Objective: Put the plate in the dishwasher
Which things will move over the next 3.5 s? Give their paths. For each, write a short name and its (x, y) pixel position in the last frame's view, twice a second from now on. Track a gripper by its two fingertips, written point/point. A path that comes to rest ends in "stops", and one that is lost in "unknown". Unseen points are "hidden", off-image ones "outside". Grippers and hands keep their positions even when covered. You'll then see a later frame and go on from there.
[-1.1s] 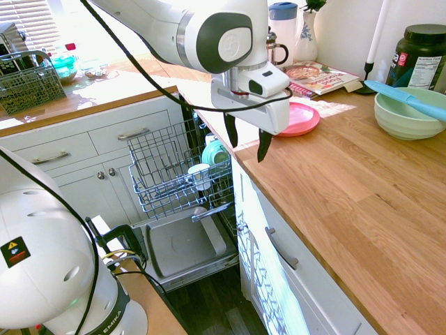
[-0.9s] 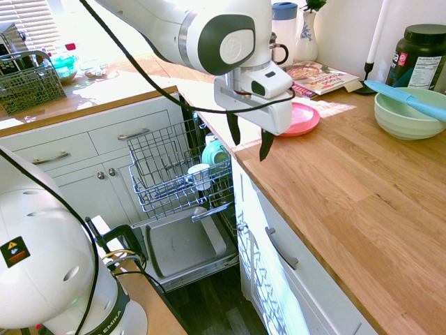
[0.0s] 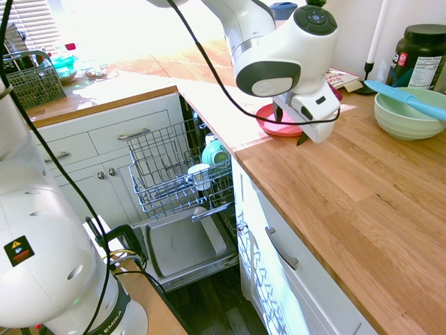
pink plastic plate: (288, 119) (288, 119) (284, 117) (269, 115) (240, 118) (207, 122) (179, 128) (175, 145)
robot gripper: (279, 124)/(298, 145) (284, 122)/(300, 137) (284, 128)/(291, 137) (284, 123)/(287, 128) (254, 116)/(255, 120) (217, 110)/(215, 113) (183, 107)/(180, 110) (174, 123)/(171, 126)

